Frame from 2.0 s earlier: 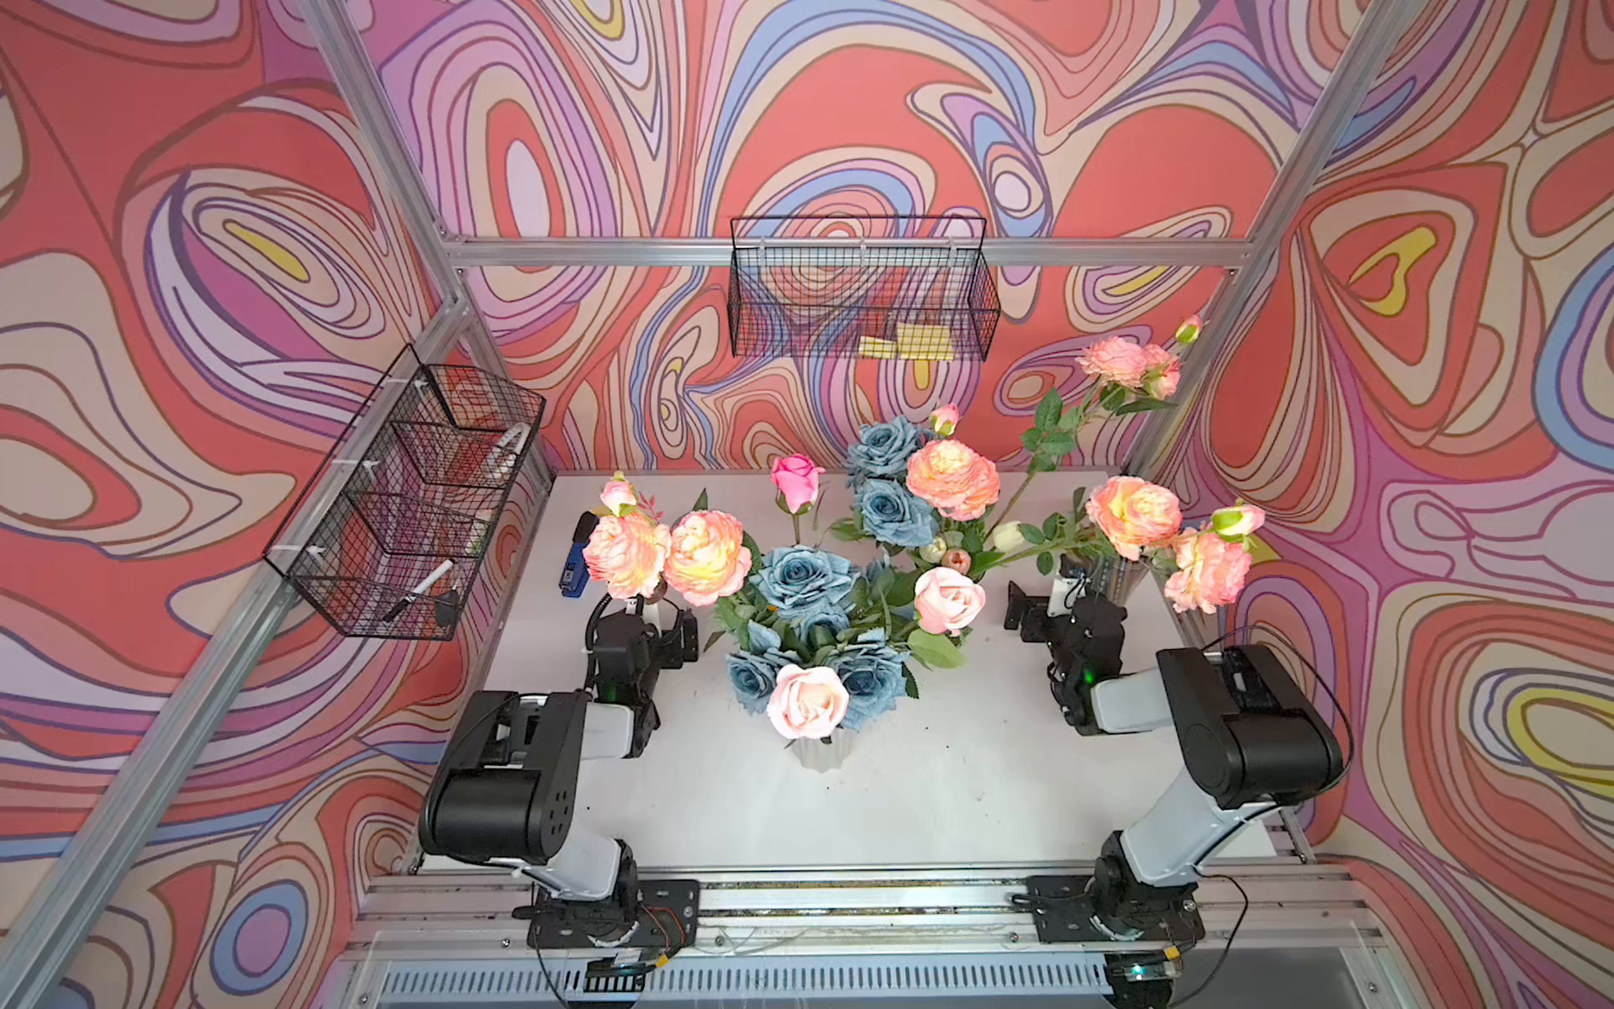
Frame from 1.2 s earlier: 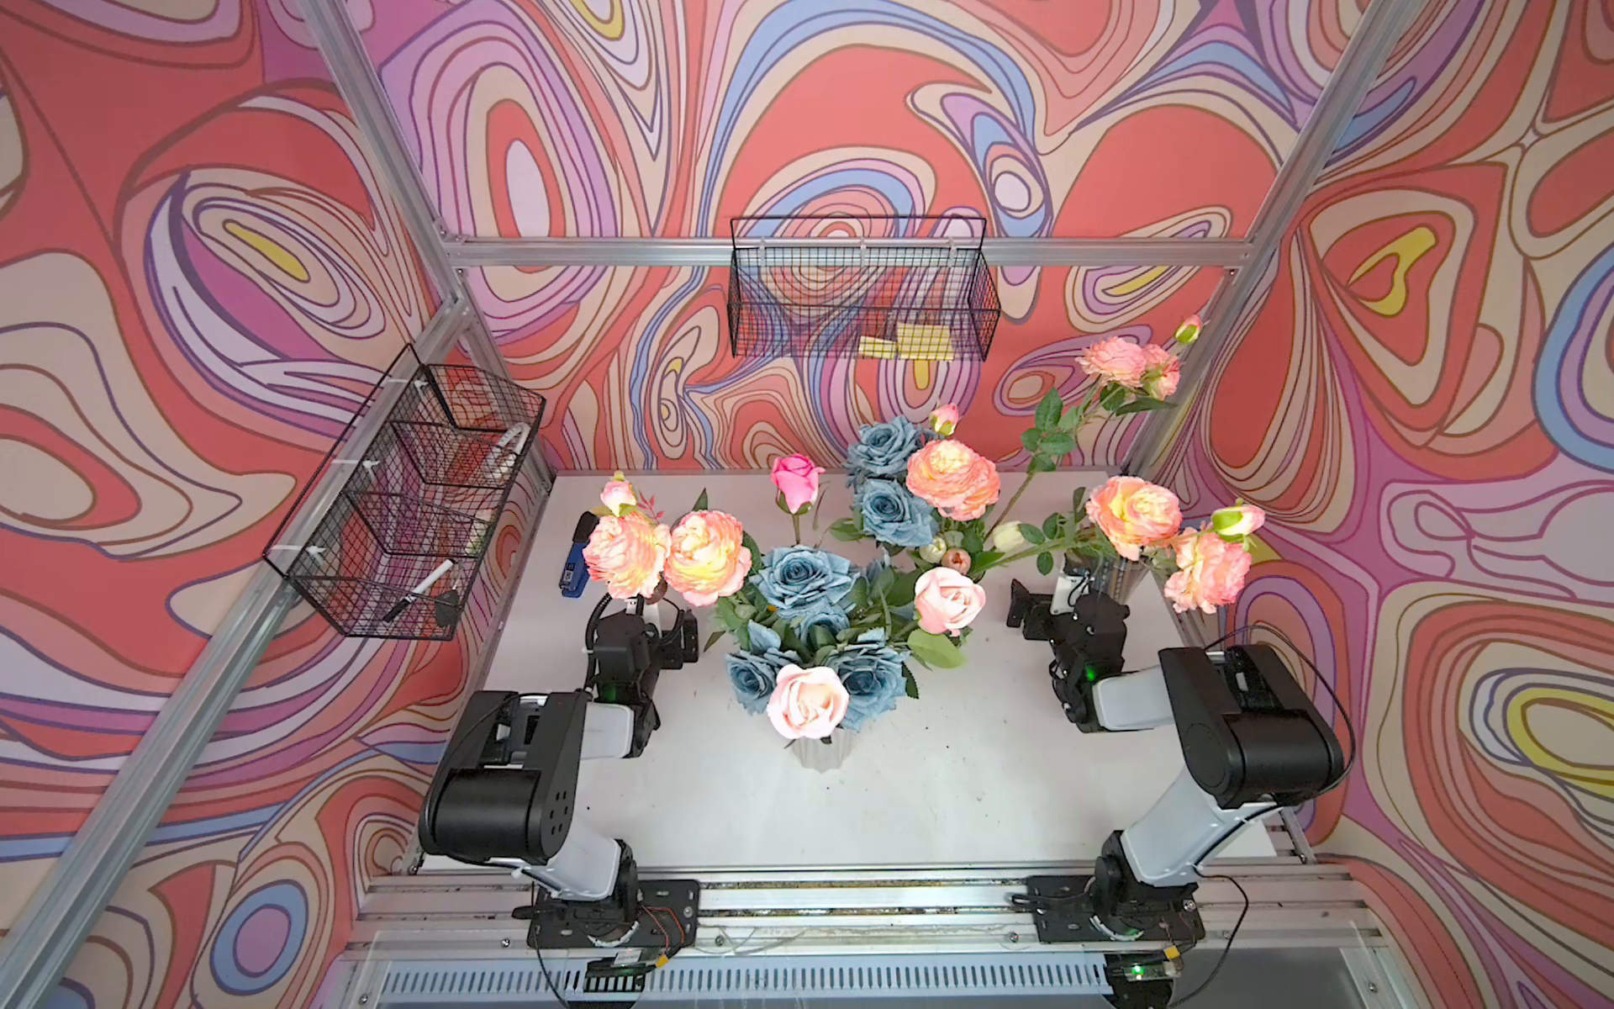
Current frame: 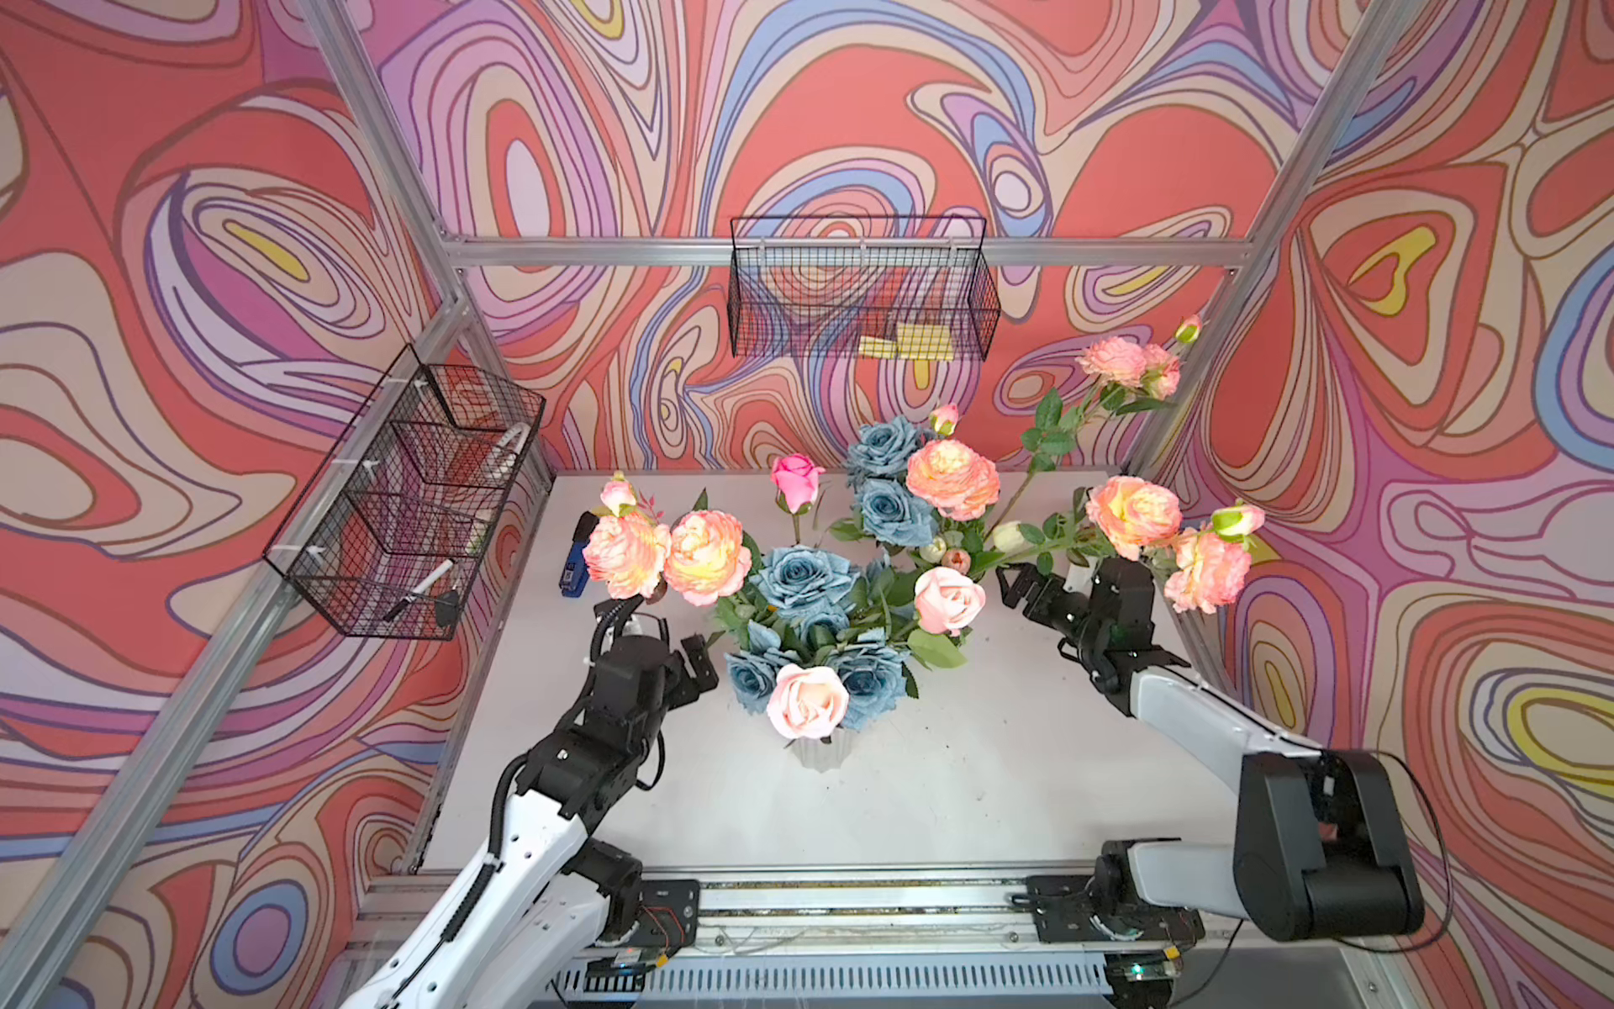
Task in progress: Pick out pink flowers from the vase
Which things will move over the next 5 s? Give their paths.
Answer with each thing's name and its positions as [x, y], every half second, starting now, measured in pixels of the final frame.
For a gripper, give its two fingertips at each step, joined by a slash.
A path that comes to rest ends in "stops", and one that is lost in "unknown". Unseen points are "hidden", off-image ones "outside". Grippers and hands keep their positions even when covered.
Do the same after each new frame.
white ribbed vase: [820, 729] [820, 729] [820, 729] [817, 725] [809, 713] [817, 719] [817, 705] [815, 695] [800, 663] [793, 630] [794, 611]
pale pink rose: [810, 701] [810, 701] [810, 701] [807, 697] [797, 685] [805, 694] [786, 670] [775, 663] [761, 634] [758, 595] [761, 575]
peach-pink peony stem: [701, 583] [701, 583] [701, 583] [699, 580] [691, 570] [703, 574] [716, 546] [725, 538] [699, 520] [687, 494] [688, 481]
robot's left gripper: [635, 663]/[699, 639] [664, 715]/[730, 701] [755, 717]/[821, 758] [787, 702]/[856, 744] [768, 661]/[842, 691] [800, 652]/[871, 683] [808, 640]/[862, 658] [809, 635]/[861, 651] [782, 611]/[834, 621] [771, 581]/[821, 585] [775, 569]/[824, 572]
robot's right gripper: [1000, 567]/[1044, 586] [1002, 600]/[1043, 618] [1009, 610]/[1051, 627] [1008, 620]/[1050, 638] [1010, 620]/[1052, 638] [1010, 612]/[1052, 627] [968, 622]/[1016, 623] [954, 648]/[1008, 641] [934, 645]/[991, 634] [913, 607]/[976, 596] [913, 578]/[978, 576]

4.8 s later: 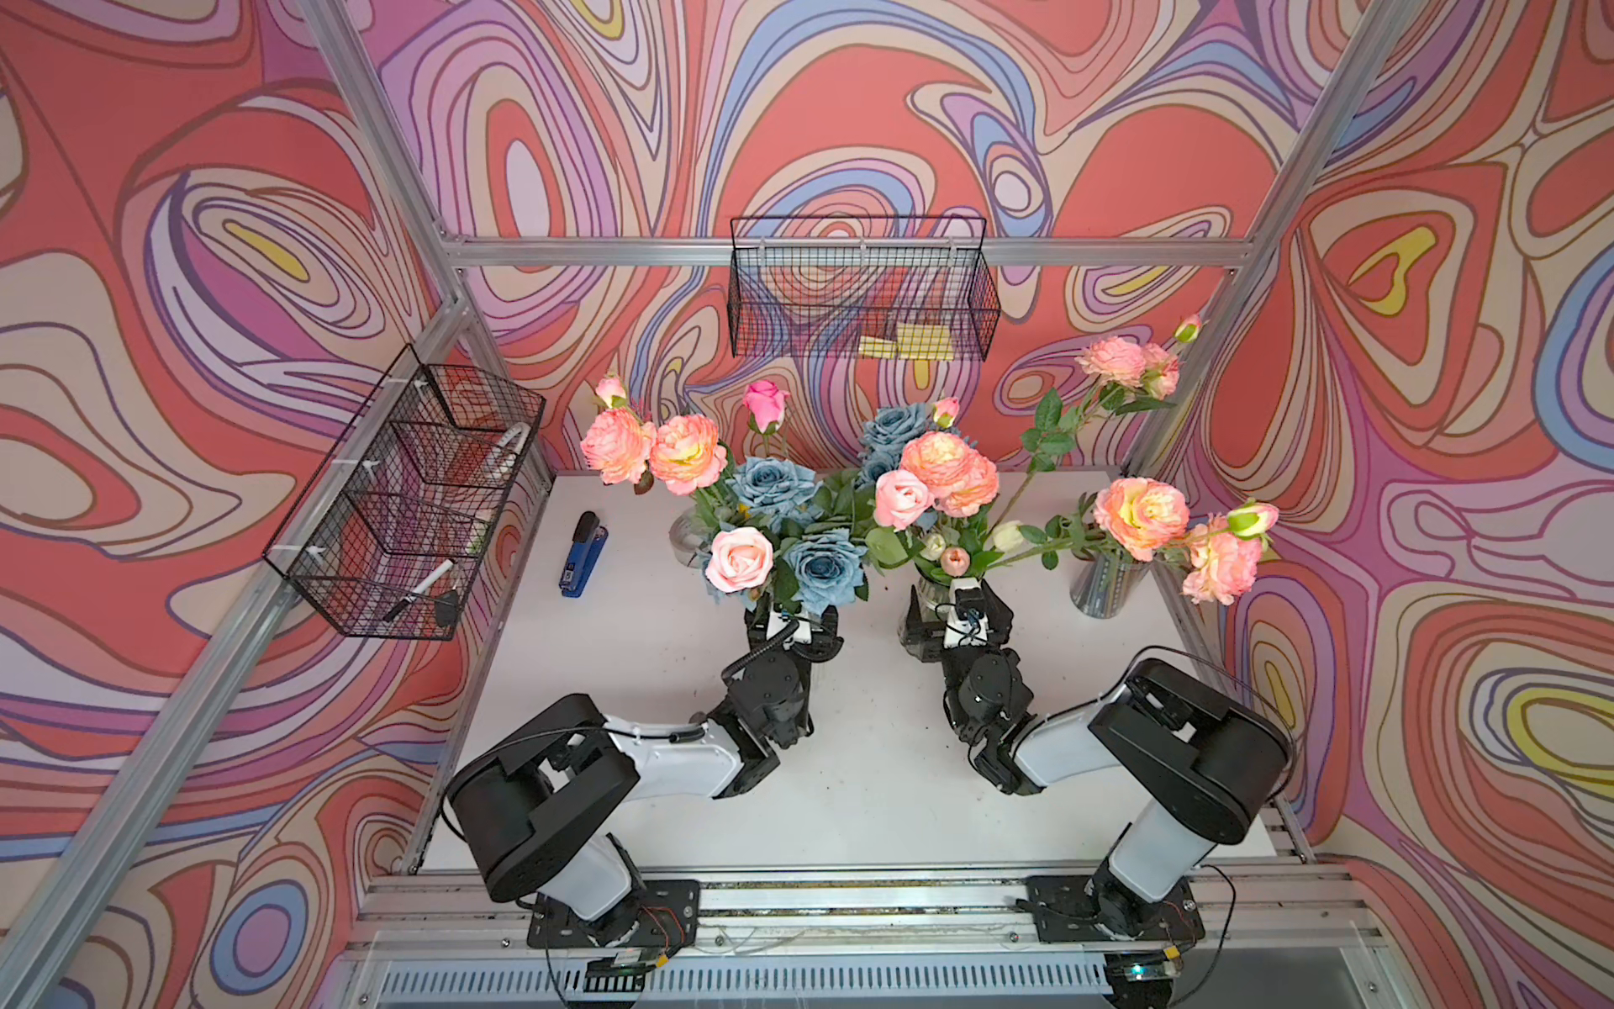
white ribbed vase: [794, 615] [794, 605] [796, 585] [797, 563] [788, 531] [774, 520] [766, 521] stops
clear glass vase: [931, 618] [928, 613] [941, 597] [952, 581] [934, 554] [914, 536] stops
pale pink rose: [759, 580] [764, 570] [768, 547] [771, 522] [763, 491] [751, 477] [749, 467] stops
peach-pink peony stem: [686, 484] [691, 477] [694, 461] [695, 444] [682, 418] [669, 408] [663, 403] stops
robot's left gripper: [773, 573]/[823, 577] [775, 566]/[824, 569] [776, 558]/[825, 560] [773, 529]/[820, 527] [756, 496]/[801, 491] [732, 479]/[776, 471] [723, 494]/[781, 483] [713, 505]/[777, 494] [721, 550]/[786, 544] [733, 538]/[793, 541] [722, 497]/[747, 498]
robot's right gripper: [914, 588]/[979, 583] [918, 568]/[976, 569] [942, 559]/[984, 563] [952, 536]/[994, 542] [926, 511]/[966, 515] [901, 490]/[939, 492] [892, 496]/[949, 497] [885, 525]/[943, 518] [879, 571]/[937, 557] [913, 612]/[949, 605] [913, 611]/[952, 606]

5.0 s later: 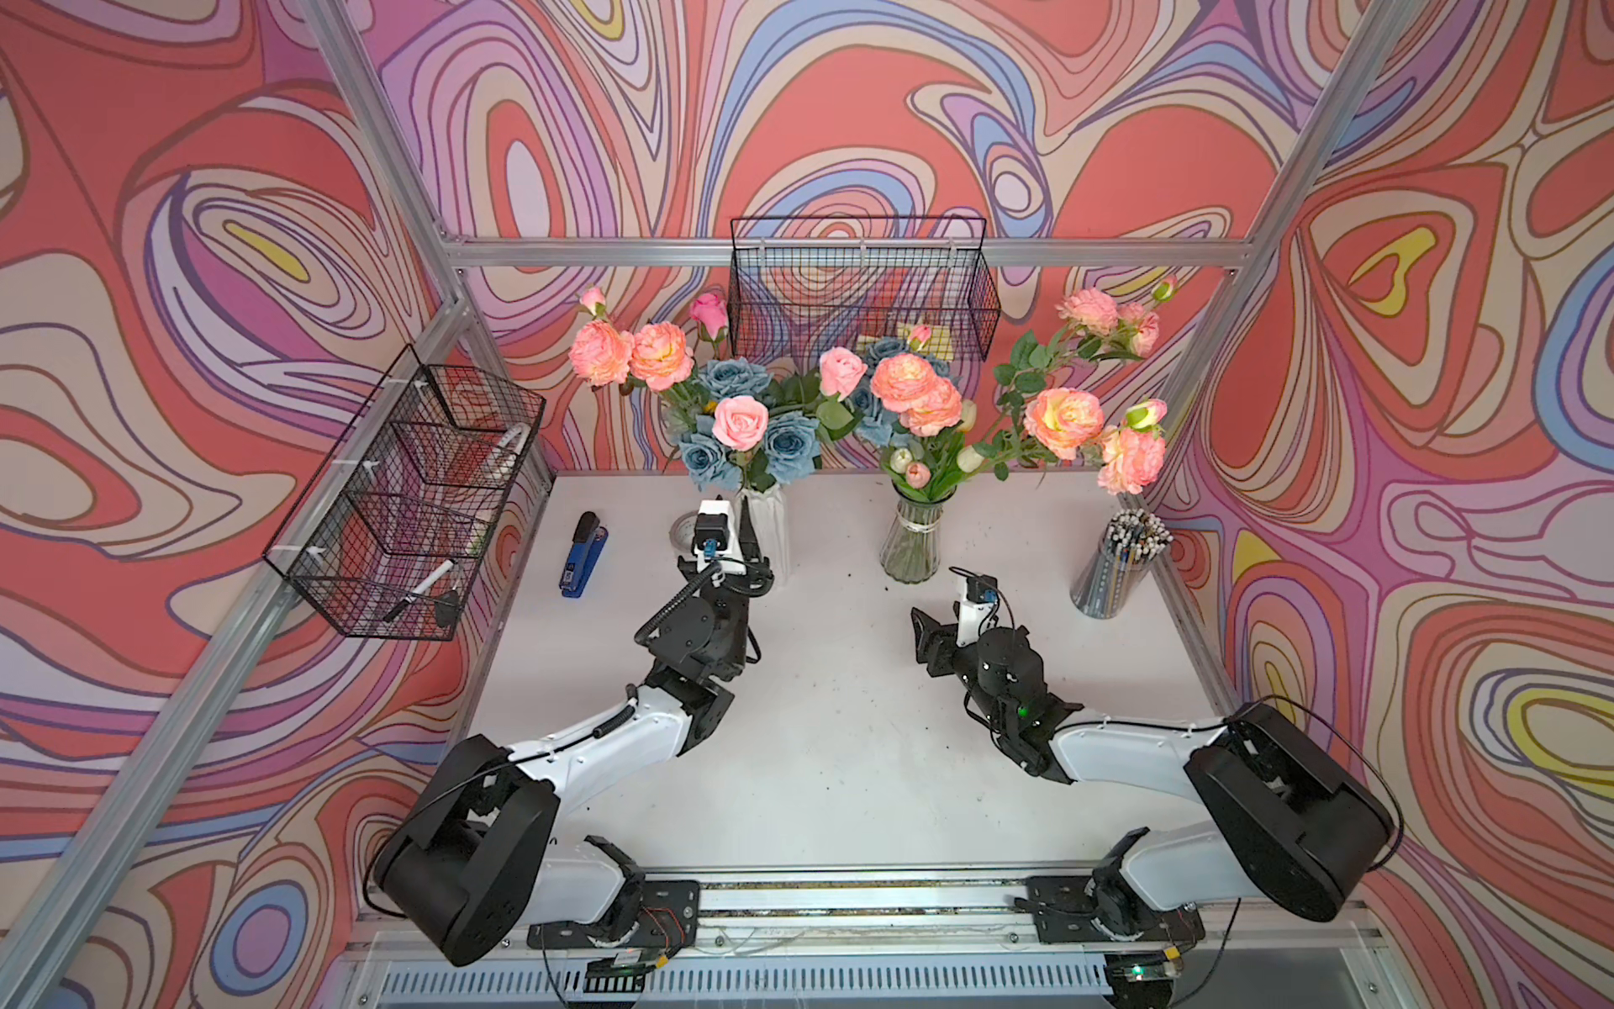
pale pink rose: [746, 464] [746, 464] [746, 464] [748, 464] [744, 462] [721, 450] [707, 433] [692, 407] [670, 357] [636, 305] [667, 326]
robot's left gripper: [722, 497]/[746, 498] [718, 510]/[773, 524] [722, 487]/[747, 496] [742, 479]/[758, 486] [745, 474]/[754, 477] [741, 471]/[745, 472] [729, 458]/[732, 459] [714, 443]/[717, 444] [699, 408]/[702, 409] [666, 357]/[670, 358] [709, 414]/[712, 416]
robot's right gripper: [913, 611]/[952, 606] [914, 610]/[954, 606] [913, 618]/[953, 613] [911, 619]/[952, 614] [910, 619]/[951, 614] [910, 619]/[951, 614] [910, 618]/[952, 613] [911, 615]/[953, 610] [912, 610]/[955, 605] [905, 598]/[950, 589] [868, 577]/[899, 549]

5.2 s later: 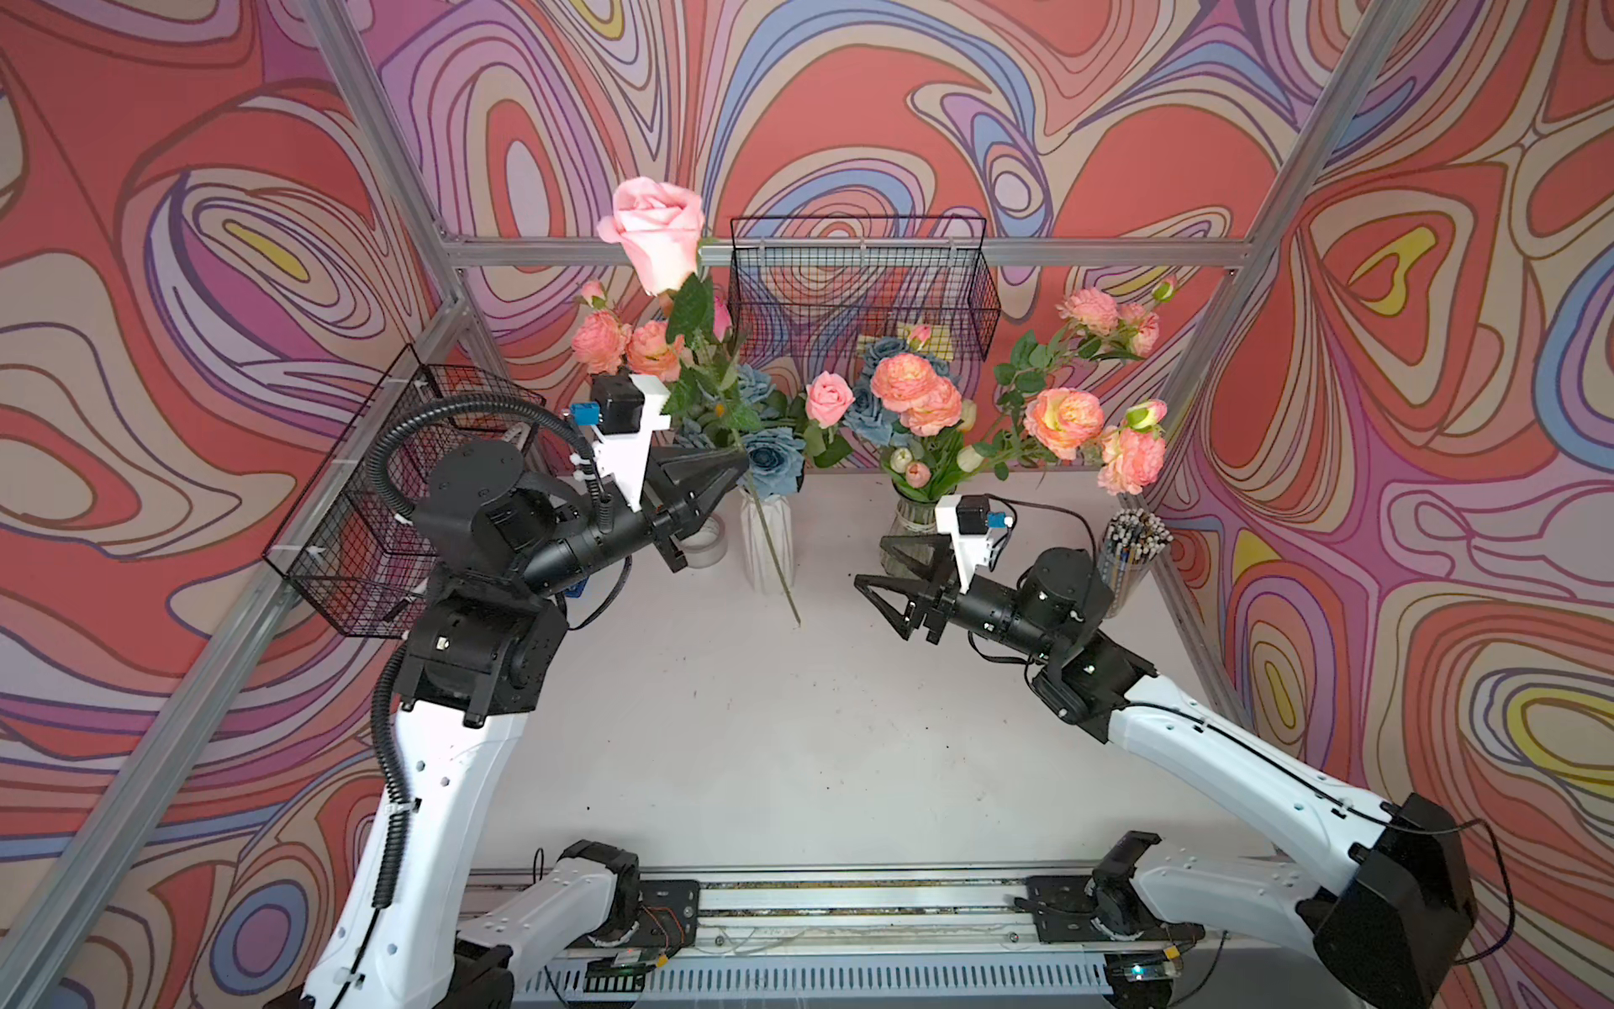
pale pink rose: [699, 353] [762, 431] [787, 450] [788, 458] [845, 439] [1110, 394] [1364, 434] [1163, 507] [1146, 518] [1062, 550] [1029, 581]
robot's left gripper: [746, 454]/[748, 456] [788, 505]/[789, 507] [814, 519]/[815, 520] [812, 524]/[819, 532] [789, 552]/[828, 583] [802, 566]/[846, 588] [805, 573]/[858, 594] [791, 586]/[847, 603] [780, 589]/[835, 610] [764, 587]/[822, 606] [703, 601]/[769, 600]
robot's right gripper: [857, 579]/[881, 543] [833, 574]/[843, 536] [813, 562]/[816, 542] [812, 551]/[813, 550] [881, 531]/[882, 530] [1071, 511]/[1073, 510] [1244, 553]/[1246, 554] [1143, 587]/[1145, 588] [1120, 578]/[1122, 579] [1052, 596]/[1053, 597] [1019, 617]/[1021, 618]

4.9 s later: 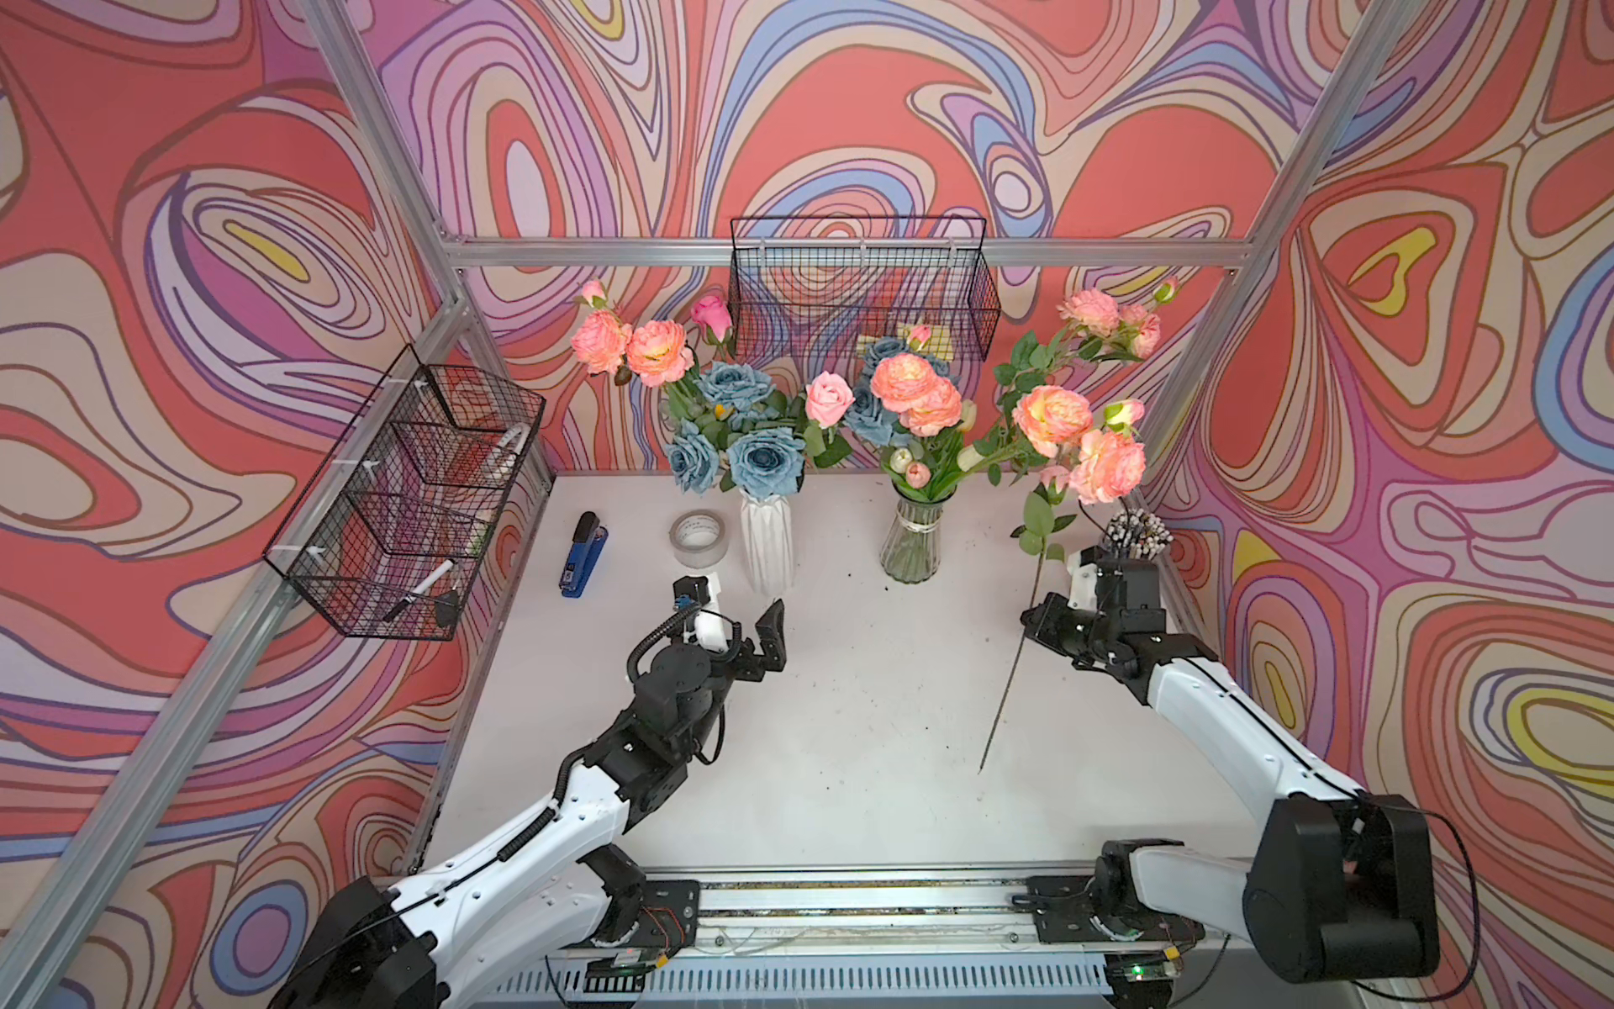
pale pink rose: [1034, 578] [1011, 595] [984, 600] [984, 603] [986, 598] [981, 607] stops
peach-pink peony stem: [663, 394] [663, 394] [663, 394] [663, 394] [663, 394] [663, 394] [663, 394] [662, 392] [653, 385] [637, 363] [623, 326]
robot's left gripper: [714, 598]/[779, 601] [633, 585]/[695, 564] [651, 520]/[705, 514] [686, 473]/[732, 486] [696, 477]/[730, 487] [709, 464]/[734, 472] [718, 458]/[739, 467] [729, 457]/[740, 462] [733, 455]/[735, 456] [723, 434]/[725, 435] [710, 411]/[713, 412]
robot's right gripper: [1024, 616]/[1026, 617] [1006, 624]/[1007, 625] [984, 621]/[986, 622] [985, 628]/[986, 628] [988, 622]/[989, 623] [981, 640]/[982, 640] [977, 638]/[988, 642] [978, 629]/[996, 634] [981, 622]/[999, 627] [981, 619]/[1000, 624] [982, 608]/[1004, 614]

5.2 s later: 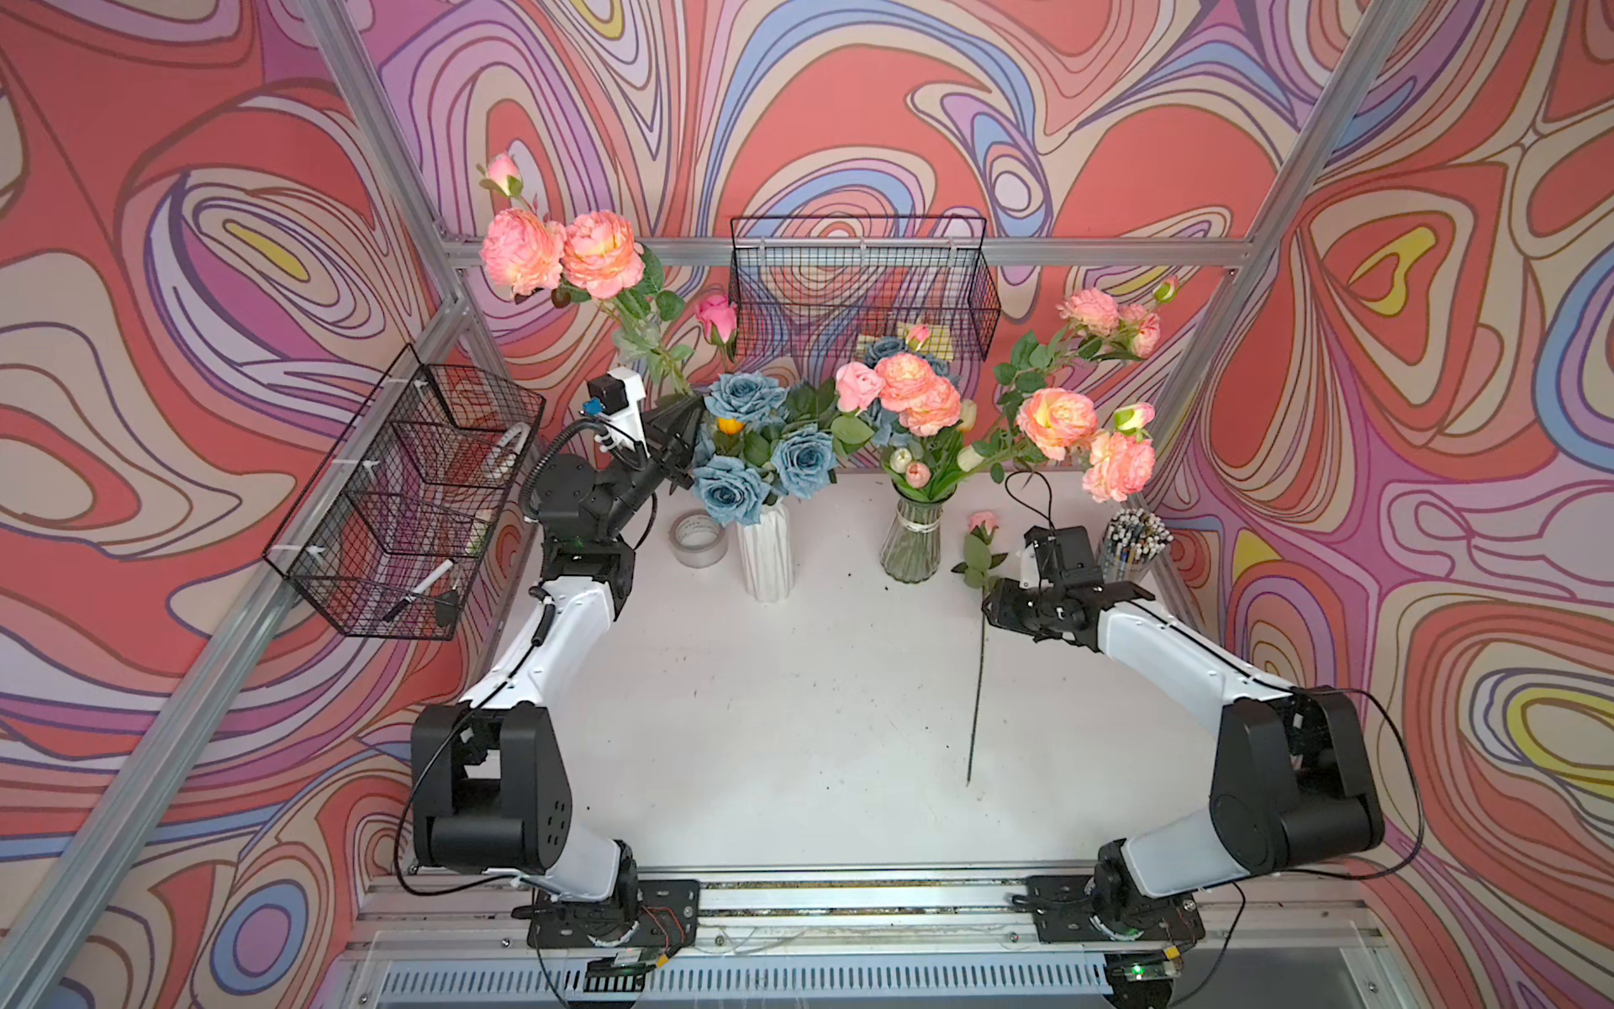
peach-pink peony stem: [618, 308] [582, 250] [517, 172] [433, 139] [418, 127] [602, 156] [774, 273] [864, 400] [874, 435] [879, 450] [880, 459]
robot's left gripper: [701, 396]/[704, 398] [676, 354]/[680, 356] [642, 297]/[646, 299] [601, 272]/[606, 274] [603, 240]/[607, 242] [729, 297]/[731, 298] [851, 434]/[853, 436] [876, 524]/[877, 527] [883, 553]/[885, 555] [885, 567]/[887, 569] [884, 572]/[886, 574]
robot's right gripper: [983, 606]/[1007, 612] [987, 610]/[1020, 619] [987, 628]/[1019, 637] [977, 623]/[1005, 631] [968, 617]/[991, 623] [960, 617]/[977, 611] [935, 627]/[950, 610] [896, 619]/[909, 597] [869, 607]/[875, 595] stops

